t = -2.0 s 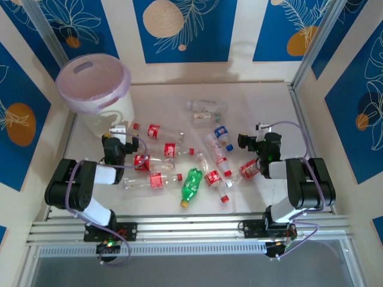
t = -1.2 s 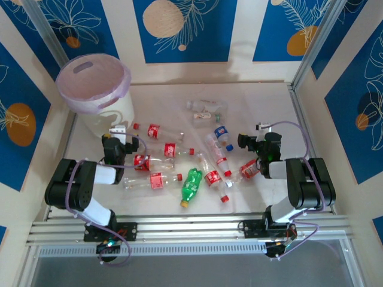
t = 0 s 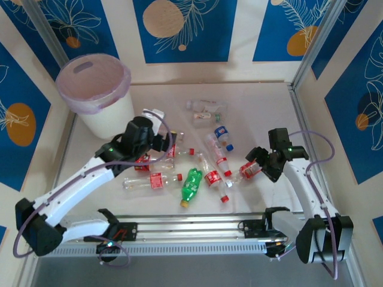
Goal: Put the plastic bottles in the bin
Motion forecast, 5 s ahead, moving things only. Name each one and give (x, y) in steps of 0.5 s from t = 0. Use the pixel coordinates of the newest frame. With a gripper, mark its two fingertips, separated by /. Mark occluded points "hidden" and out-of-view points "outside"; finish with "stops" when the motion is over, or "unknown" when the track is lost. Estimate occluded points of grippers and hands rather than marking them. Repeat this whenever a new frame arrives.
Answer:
white-capped bottle with red and green label: (245, 172) (245, 171) (246, 171) (233, 144) (222, 138) (221, 134) (199, 103) (133, 47) (92, 55) (99, 75) (102, 84)
robot's left gripper: (149, 124)/(171, 133) (183, 133)/(200, 142) (192, 132)/(209, 141) (211, 141)/(225, 148) (219, 146)/(229, 151) (218, 142)/(226, 145) (200, 116)/(209, 119) (119, 54)/(132, 55) (86, 66)/(98, 64) (98, 96)/(108, 95) (99, 100)/(115, 99)
robot's right gripper: (252, 161)/(268, 174) (250, 159)/(263, 172) (251, 160)/(261, 169) (237, 131)/(246, 137) (221, 127)/(231, 130) (221, 123)/(238, 130) (240, 113)/(255, 121) (229, 127)/(246, 134) (228, 131)/(246, 136) (229, 133)/(247, 138) (230, 134)/(248, 140)

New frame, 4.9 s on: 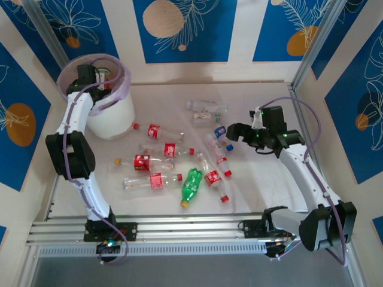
clear water bottle with red cap: (218, 154) (218, 154) (218, 154) (220, 153) (223, 149) (217, 133) (208, 129) (208, 118) (152, 66) hidden hidden
small bottle with blue label and cap: (223, 135) (223, 135) (223, 135) (223, 135) (243, 132) (264, 129) (277, 129) (287, 128) hidden hidden hidden
robot's left gripper: (101, 101)/(112, 100) (97, 97)/(116, 95) (72, 62)/(97, 60) (122, 93)/(141, 90) (171, 118)/(187, 115) (200, 130)/(214, 126) (209, 132)/(216, 128) (210, 122)/(216, 119) (167, 65)/(174, 64) (84, 50)/(93, 47) (96, 75)/(104, 73)
robot's right gripper: (229, 134)/(247, 139) (231, 137)/(249, 142) (220, 164)/(235, 164) (218, 164)/(231, 164) (221, 163)/(229, 163) (214, 147)/(221, 147) (206, 144)/(211, 144) (216, 139)/(229, 140) (250, 125)/(267, 130) (277, 120)/(294, 129) (288, 124)/(304, 134)

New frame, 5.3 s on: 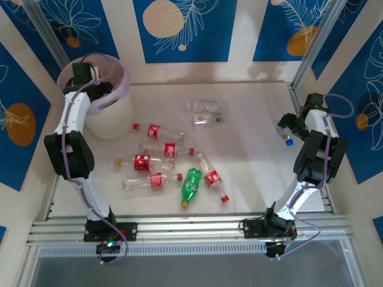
small bottle with blue label and cap: (285, 131) (284, 131) (284, 129) (275, 122) (242, 117) (204, 116) (203, 116) (201, 116) (190, 102) (135, 47) (91, 54)
robot's left gripper: (102, 94)/(111, 92) (98, 94)/(116, 89) (96, 93)/(116, 88) (79, 71)/(102, 65) (156, 94)/(170, 89) (189, 110)/(199, 103) (198, 114)/(207, 109) (201, 113)/(206, 110) (197, 106)/(202, 103) (128, 38)/(134, 34) (78, 53)/(86, 47)
robot's right gripper: (283, 128)/(299, 137) (278, 129)/(292, 137) (278, 130)/(290, 136) (274, 127)/(285, 133) (227, 118)/(234, 120) (204, 122)/(209, 121) (200, 123)/(205, 122) (198, 122)/(204, 122) (211, 118)/(218, 118) (223, 128)/(235, 130) (226, 128)/(240, 131)

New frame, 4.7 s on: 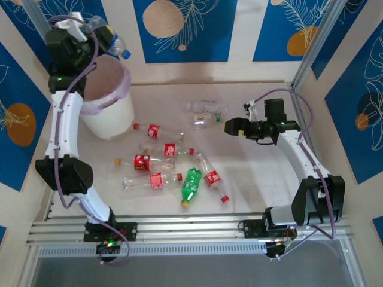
small bottle with blue label and cap: (109, 38) (86, 61) (92, 79) hidden hidden hidden hidden hidden hidden hidden hidden
clear cola bottle with red label and cap: (211, 176) (211, 176) (211, 176) (211, 176) (211, 176) (211, 176) (211, 176) (213, 175) (215, 174) (216, 160) (211, 141)
robot's left gripper: (103, 34)/(109, 30) (82, 62)/(90, 57) (98, 89)/(106, 86) (102, 98)/(111, 95) (97, 99)/(116, 93) (93, 92)/(112, 86) (74, 68)/(98, 61) (128, 95)/(150, 94) (153, 123)/(172, 120) (170, 128)/(184, 123) (192, 134)/(203, 131)
robot's right gripper: (224, 129)/(236, 132) (229, 128)/(243, 131) (231, 129)/(245, 132) (231, 129)/(246, 133) (232, 131)/(247, 134) (220, 150)/(237, 149) (211, 180)/(227, 176) (208, 185)/(223, 180) (211, 186)/(225, 183) (211, 169)/(223, 169) (202, 149)/(209, 149)

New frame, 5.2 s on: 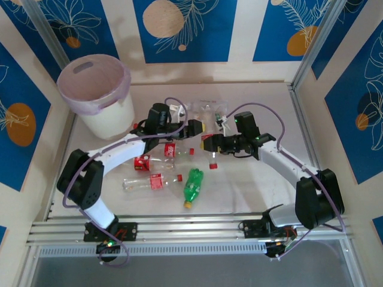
clear cola bottle with red label and cap: (209, 137) (205, 138) (205, 138) (189, 120) (151, 76) (124, 54) (111, 66) (99, 78) hidden hidden hidden
robot's left gripper: (197, 132)/(205, 129) (204, 131)/(210, 129) (205, 131)/(209, 130) (204, 121)/(208, 120) (165, 59)/(169, 58) (92, 44)/(98, 41) (76, 64)/(81, 60) (90, 83)/(95, 79) (94, 86)/(100, 81) (91, 87)/(105, 77) (89, 84)/(104, 73)
robot's right gripper: (201, 147)/(208, 148) (197, 149)/(203, 150) (199, 148)/(209, 149) (221, 139)/(231, 141) (225, 141)/(237, 144) (224, 142)/(237, 146) (225, 144)/(238, 148) (225, 146)/(239, 149) (224, 146)/(239, 149) (223, 147)/(238, 150) (216, 156)/(232, 159)

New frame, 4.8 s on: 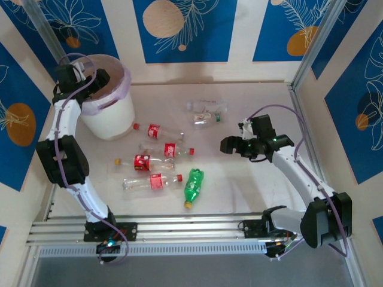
green bottle with yellow cap: (193, 187) (193, 187) (193, 187) (195, 176) (205, 172) (212, 167) (215, 164) (219, 160) (222, 157) (211, 145) (209, 144)
robot's left gripper: (91, 87)/(106, 77) (82, 78)/(99, 68) (77, 77)/(100, 71) (113, 104)/(135, 101) (133, 122)/(153, 119) (139, 120)/(158, 116) (145, 122)/(164, 118) (146, 122)/(164, 119) (152, 125)/(169, 120) (180, 137)/(193, 132) (198, 142)/(209, 137)
robot's right gripper: (222, 148)/(238, 151) (206, 174)/(221, 177) (195, 192)/(207, 193) (192, 180)/(204, 182) (199, 180)/(215, 182) (207, 178)/(220, 181) (214, 170)/(224, 172) (214, 166)/(228, 170) (217, 165)/(228, 167) (211, 159)/(218, 157) (207, 157)/(213, 154)

